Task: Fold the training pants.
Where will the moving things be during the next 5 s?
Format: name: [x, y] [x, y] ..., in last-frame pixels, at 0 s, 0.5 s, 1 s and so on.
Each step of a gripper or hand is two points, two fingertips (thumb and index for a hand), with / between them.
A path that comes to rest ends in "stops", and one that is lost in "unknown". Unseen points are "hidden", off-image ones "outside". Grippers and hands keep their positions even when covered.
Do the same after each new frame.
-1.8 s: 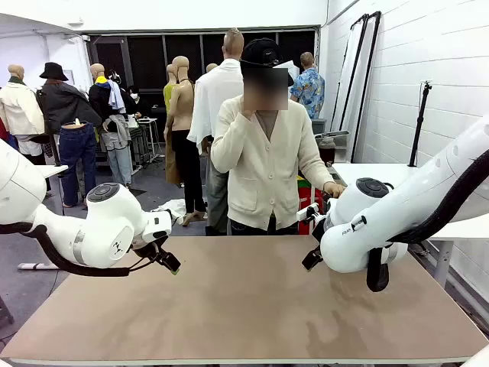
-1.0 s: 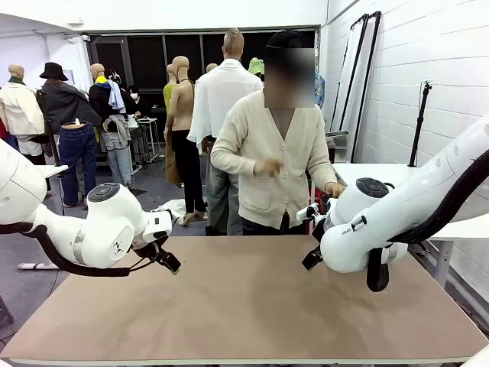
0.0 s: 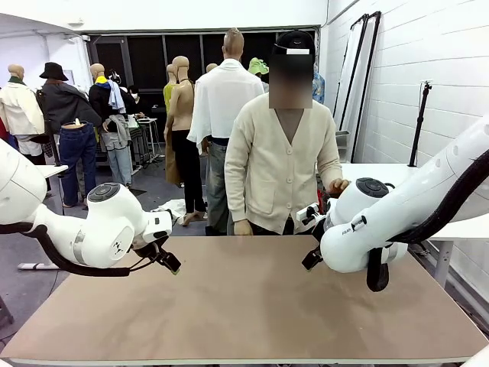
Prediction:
gray training pants: hidden [355, 226] [355, 226] [355, 226] [355, 226] [355, 226] [355, 226] [355, 226] [355, 226] [355, 218] [340, 124]
hand on the left: [251, 233]/[248, 242] [248, 224]/[246, 233] [242, 228]/[240, 236] [236, 234]/[233, 243] [235, 235]/[231, 244] [239, 233]/[235, 242] [267, 207]/[267, 214] [323, 192]/[330, 196] [357, 213]/[367, 215] [357, 189]/[365, 192] [303, 81]/[310, 88]
hand on the right: [332, 190]/[342, 190] [326, 194]/[333, 197] [320, 211]/[325, 217] [313, 230]/[317, 239] [308, 234]/[312, 243] [304, 234]/[308, 243] [306, 233]/[310, 242] [309, 233]/[313, 242] [315, 231]/[319, 240] [322, 212]/[328, 219] [326, 171]/[332, 171]
robot's left gripper: [176, 272]/[156, 260] [172, 257]/[152, 245] [169, 233]/[148, 222] [164, 221]/[143, 209] stops
robot's right gripper: [327, 255]/[306, 268] [327, 234]/[307, 247] [332, 213]/[312, 227] [332, 202]/[313, 215] stops

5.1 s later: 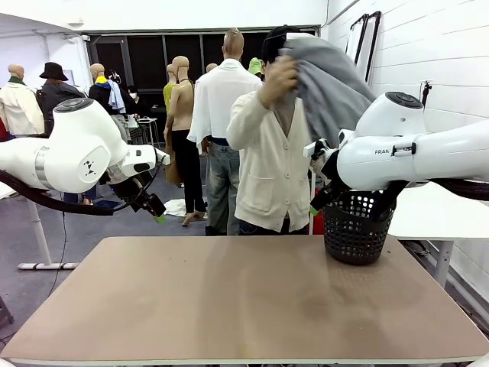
gray training pants: [336, 103] [228, 184] [238, 202] [246, 238] [245, 246] [241, 244] [237, 239] [235, 226] [232, 226] [239, 217] [247, 205]
hand on the left: [290, 60]/[296, 67] [230, 159]/[230, 167] [219, 184]/[223, 193] [219, 204]/[214, 211] [267, 250]/[257, 255] [235, 232]/[230, 239] [219, 212]/[215, 222] [220, 189]/[217, 199] [229, 183]/[226, 189] [223, 153]/[220, 161] [212, 116]/[211, 126]
hand on the right: [326, 164]/[332, 164] [258, 164]/[256, 182] [264, 174]/[261, 182] [256, 212]/[251, 214] [277, 245]/[290, 255] [296, 236]/[307, 247] [296, 226]/[304, 237] [291, 192]/[294, 203] [280, 195]/[280, 203] [282, 162]/[280, 170] [288, 117]/[285, 126]

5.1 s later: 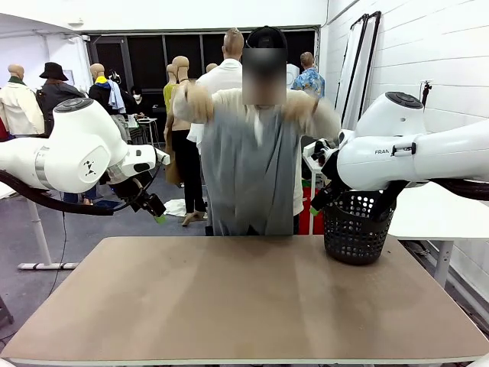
gray training pants: [249, 203] [242, 148] [238, 112] [246, 148] [253, 174] [255, 184] [258, 193] [261, 199] [263, 199] [264, 196] [253, 191]
hand on the left: [209, 109]/[209, 119] [201, 65]/[198, 76] [194, 31]/[191, 41] [195, 36]/[195, 40] [194, 57]/[193, 67] [201, 72]/[200, 81] [235, 90]/[230, 97] [250, 106]/[250, 114] [253, 115]/[257, 127] [249, 119]/[254, 129] [228, 102]/[222, 107]
hand on the right: [289, 108]/[286, 117] [301, 53]/[299, 63] [311, 13]/[311, 24] [314, 31]/[312, 42] [314, 58]/[314, 69] [304, 67]/[303, 80] [279, 93]/[275, 102] [268, 106]/[263, 113] [264, 105]/[259, 112] [270, 103]/[264, 112] [265, 101]/[259, 107]

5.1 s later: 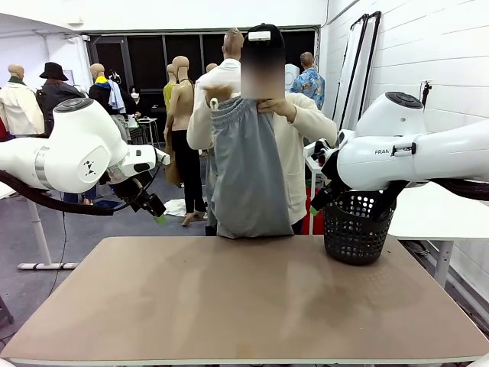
gray training pants: [251, 190] [247, 188] [243, 178] [238, 166] [234, 160] [225, 139] [221, 128] [230, 126] [229, 125] [231, 128] [241, 151]
hand on the left: [223, 98]/[214, 102] [236, 92]/[238, 101] [245, 74]/[247, 84] [245, 52]/[249, 59] [242, 44]/[245, 51] [232, 14]/[233, 22] [215, 0]/[214, 8] outside outside [239, 0]/[238, 8] [251, 28]/[248, 39]
hand on the right: [264, 100]/[258, 106] [268, 124]/[265, 131] [270, 145]/[266, 151] [267, 150]/[264, 158] [262, 155]/[260, 170] [255, 181]/[249, 195] [257, 191]/[251, 201] [265, 195]/[258, 206] [264, 212]/[256, 226] [268, 219]/[263, 229] [283, 162]/[275, 172]

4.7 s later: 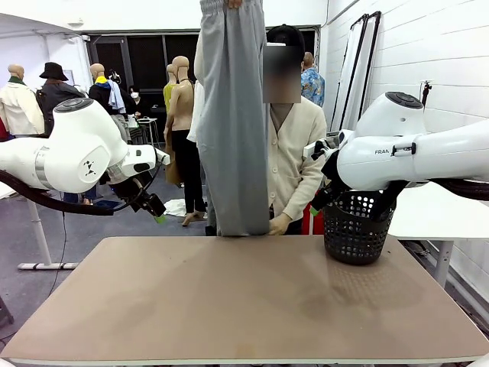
gray training pants: [235, 131] [244, 164] [253, 181] [258, 195] [251, 194] [246, 191] [246, 185] [246, 179] [246, 181] [247, 185] [248, 189]
hand on the left: [239, 0]/[238, 8] [259, 47]/[255, 60] [252, 84]/[250, 96] [247, 114]/[246, 124] [250, 112]/[250, 122] [253, 108]/[254, 118] [256, 99]/[257, 109] [259, 89]/[260, 99] [261, 94]/[262, 104] [263, 102]/[263, 112] [265, 109]/[265, 119]
hand on the right: [270, 223]/[265, 234] [292, 121]/[282, 131] [282, 114]/[276, 123] [273, 108]/[270, 117] [269, 110]/[263, 118] [270, 121]/[262, 128] [290, 168]/[287, 176] [311, 215]/[312, 224] [315, 224]/[318, 234] stops

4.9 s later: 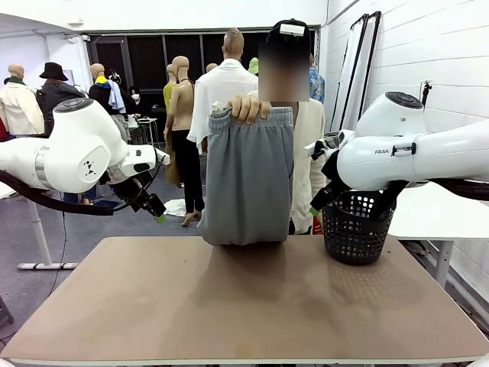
robot's left gripper: [161, 220]/[139, 209] [162, 222]/[146, 207] [160, 226]/[153, 207] [160, 227]/[156, 206] [160, 228]/[157, 207] [173, 222]/[172, 200] [182, 220]/[183, 198] [181, 219]/[182, 197] [192, 211]/[193, 189] [201, 209]/[202, 187] [206, 204]/[206, 183]
robot's right gripper: [332, 199]/[313, 212] [328, 198]/[314, 215] [316, 197]/[309, 217] [314, 197]/[308, 218] [315, 196]/[308, 217] [311, 193]/[305, 214] [305, 195]/[302, 214] [305, 196]/[302, 215] [298, 194]/[295, 211] [296, 187]/[293, 205] [293, 183]/[291, 201]

